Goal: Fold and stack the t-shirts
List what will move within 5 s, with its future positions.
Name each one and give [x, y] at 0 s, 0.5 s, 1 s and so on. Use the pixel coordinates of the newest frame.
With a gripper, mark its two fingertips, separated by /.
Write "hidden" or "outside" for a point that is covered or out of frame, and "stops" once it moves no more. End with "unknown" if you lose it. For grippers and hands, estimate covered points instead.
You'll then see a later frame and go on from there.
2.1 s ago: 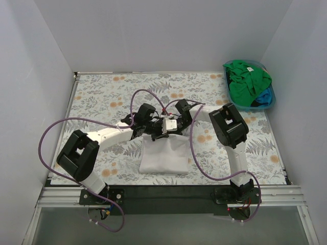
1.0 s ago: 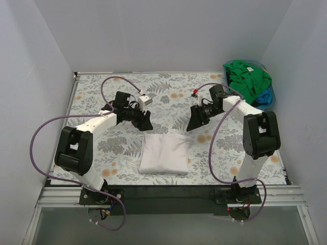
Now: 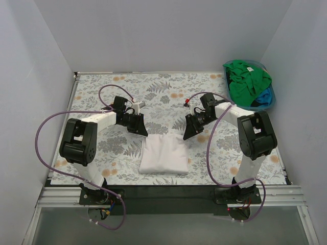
folded white t-shirt: [165, 154] [165, 152] [166, 145] [166, 145] [166, 145] [166, 145] [166, 145] [166, 146] [166, 146] [166, 136] [165, 130]
robot's left gripper: [146, 135]/[148, 135] [145, 134]/[145, 134] [143, 127]/[145, 127] [141, 133]/[146, 133] [144, 138]/[148, 137] [145, 138]/[146, 138] [141, 139]/[142, 139] [141, 134]/[145, 134] [149, 136]/[153, 134] [148, 119]/[151, 118] [165, 140]/[166, 140]
robot's right gripper: [183, 139]/[185, 138] [187, 136]/[187, 136] [186, 126]/[187, 126] [187, 132]/[191, 131] [185, 138]/[188, 138] [186, 138]/[186, 138] [188, 140]/[188, 140] [186, 137]/[189, 136] [178, 136]/[181, 136] [177, 115]/[180, 114] [166, 139]/[166, 139]

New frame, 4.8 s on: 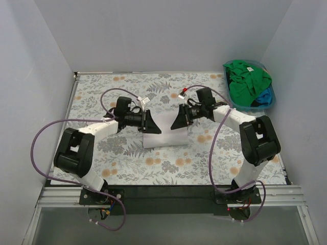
folded white t-shirt: [165, 130] [165, 131] [159, 130] [157, 130] [153, 128] [153, 127] [152, 128] [130, 116] [101, 104] [96, 102] [95, 103]
robot's left gripper: [160, 132]/[161, 131] [161, 146]/[161, 146] [151, 147]/[153, 146] [146, 125]/[148, 124] [137, 117]/[138, 115] [128, 94]/[138, 93] [149, 130]/[165, 134] [129, 121]/[145, 122] [92, 110]/[107, 110] [88, 108]/[104, 109] [86, 107]/[103, 105]
robot's right gripper: [171, 128]/[171, 128] [172, 146]/[172, 146] [181, 146]/[181, 146] [169, 107]/[169, 107] [168, 116]/[168, 116] [173, 96]/[178, 96] [192, 106]/[201, 104] [193, 110]/[203, 107] stops

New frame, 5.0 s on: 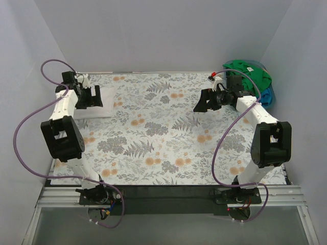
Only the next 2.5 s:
folded white t-shirt: [95, 103] [95, 103] [95, 100] [94, 92] [93, 87] [93, 86]
robot's left gripper: [87, 108]/[103, 106] [91, 131]/[108, 126] [89, 117]/[104, 112] [88, 109]/[103, 104] [87, 103]/[103, 100] [90, 105]/[105, 102]

